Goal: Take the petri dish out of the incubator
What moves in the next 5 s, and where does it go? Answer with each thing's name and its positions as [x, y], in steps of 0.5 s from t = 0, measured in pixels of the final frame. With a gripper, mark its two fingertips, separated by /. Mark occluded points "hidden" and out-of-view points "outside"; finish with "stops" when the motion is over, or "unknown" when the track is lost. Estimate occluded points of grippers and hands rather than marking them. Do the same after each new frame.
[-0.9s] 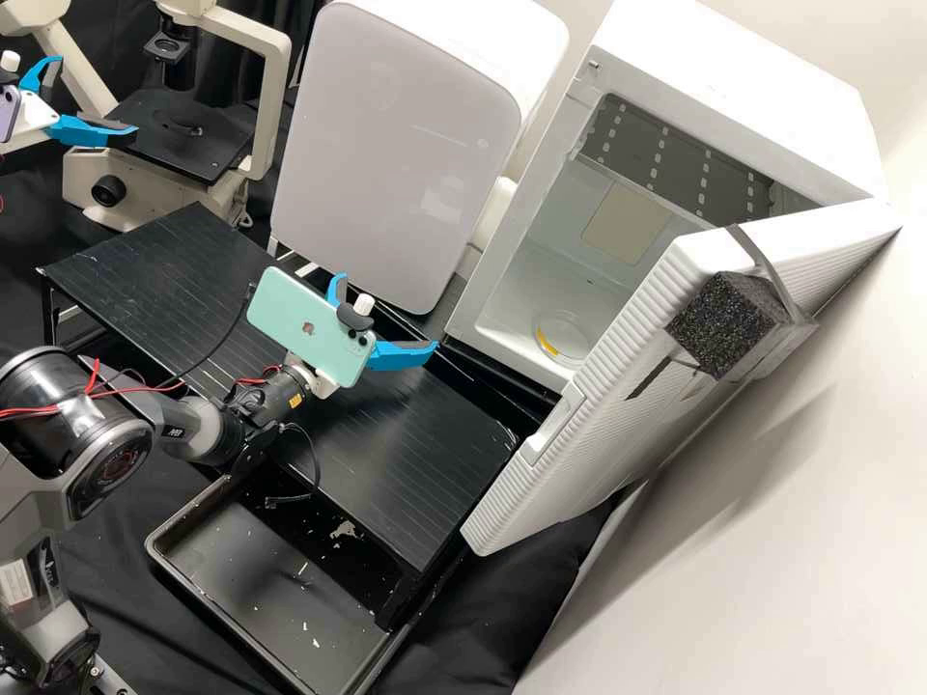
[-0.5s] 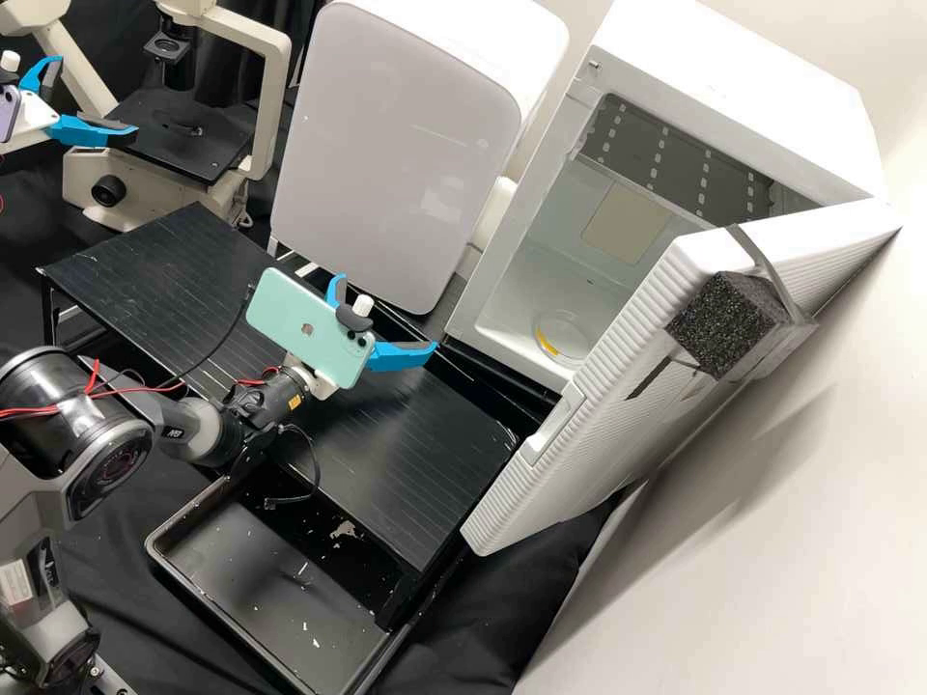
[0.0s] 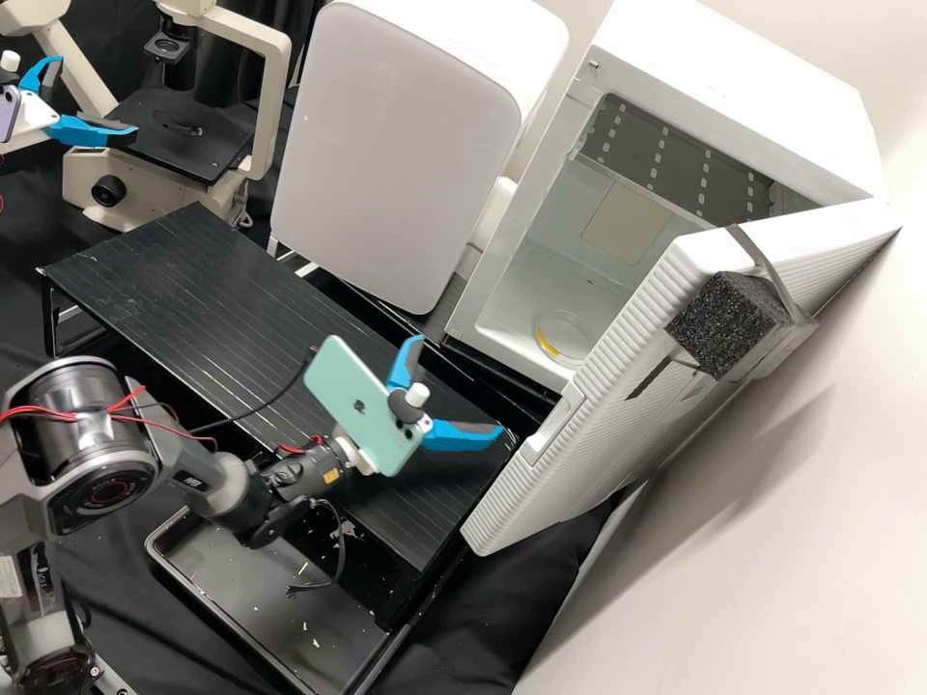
right gripper: [423, 336]/[503, 429] [479, 320]/[559, 414] [501, 313]/[574, 402] [522, 306]/[589, 390] [526, 302]/[594, 383] [527, 300]/[597, 377] [527, 297]/[600, 369] [524, 294]/[601, 363] [524, 294]/[601, 363] [530, 295]/[598, 359] [539, 300]/[591, 353]

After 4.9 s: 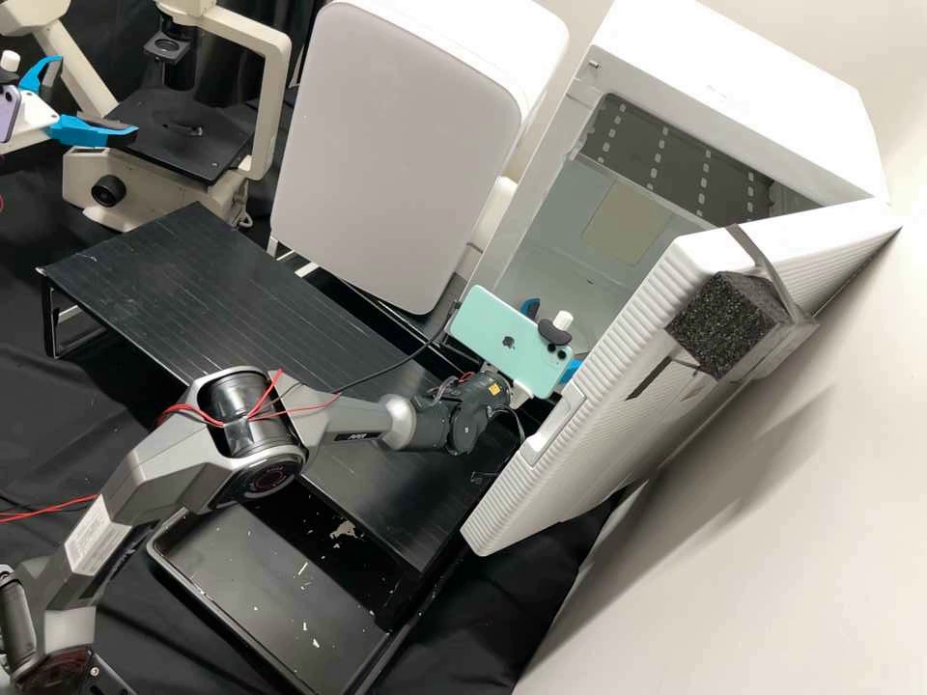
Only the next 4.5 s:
clear petri dish: [561, 335] [561, 333] [555, 332] [540, 355] [514, 359] [450, 355] [330, 339] [282, 344] stops
right gripper: [539, 300]/[591, 353] [540, 300]/[591, 352] [530, 300]/[589, 350] [519, 323]/[576, 377] [492, 325]/[554, 382] [424, 321]/[493, 374] [295, 308]/[376, 347] [244, 316]/[329, 345] [237, 320]/[330, 350] [227, 311]/[342, 354]

